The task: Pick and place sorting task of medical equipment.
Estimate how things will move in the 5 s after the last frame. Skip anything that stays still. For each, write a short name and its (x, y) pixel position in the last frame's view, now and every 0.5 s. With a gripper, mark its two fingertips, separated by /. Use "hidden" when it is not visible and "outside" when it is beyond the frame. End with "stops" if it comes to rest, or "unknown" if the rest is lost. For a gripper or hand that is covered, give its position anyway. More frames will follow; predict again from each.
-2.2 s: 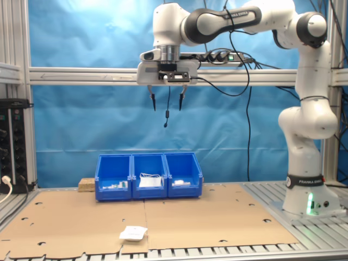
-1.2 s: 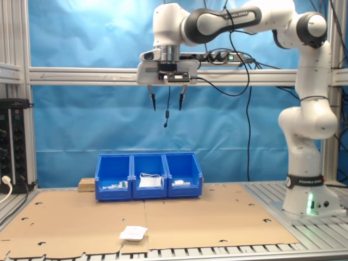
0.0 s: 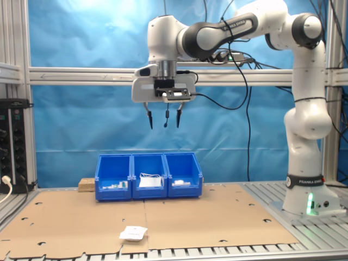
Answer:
robot gripper: (152, 129)/(178, 128) (145, 165)/(171, 162) (138, 197)/(165, 193) (130, 208)/(156, 206) (120, 209)/(147, 209) (121, 218)/(148, 218) (121, 228)/(148, 228) (122, 234)/(149, 233) (121, 234)/(148, 234) (121, 234)/(148, 235) (122, 236)/(149, 237)

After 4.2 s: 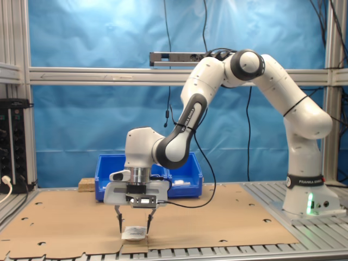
white medical packet: (134, 233) (134, 233) (134, 233) (134, 233) (135, 233) (135, 224) (132, 202) (139, 165) (154, 133) (169, 128) (180, 129)
robot gripper: (121, 233)/(147, 234) (122, 235)/(148, 236) (122, 237)/(149, 238) (123, 238)/(150, 239) (128, 237)/(145, 238) (130, 227)/(141, 228) (129, 204)/(137, 204) (136, 166)/(144, 166) (151, 134)/(158, 133) (166, 129)/(172, 129) (178, 130)/(183, 133)

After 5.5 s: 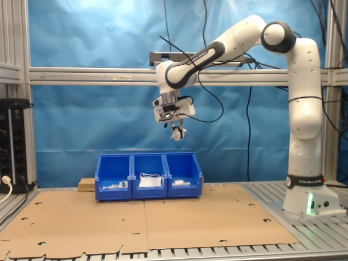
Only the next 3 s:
white medical packet: (178, 134) (178, 138) (178, 138) (183, 164) (187, 180) stops
robot gripper: (176, 135)/(182, 138) (176, 140)/(182, 143) (176, 140)/(182, 143) (175, 143)/(184, 143) (168, 139)/(182, 138) (158, 129)/(175, 130) (142, 116)/(164, 118)

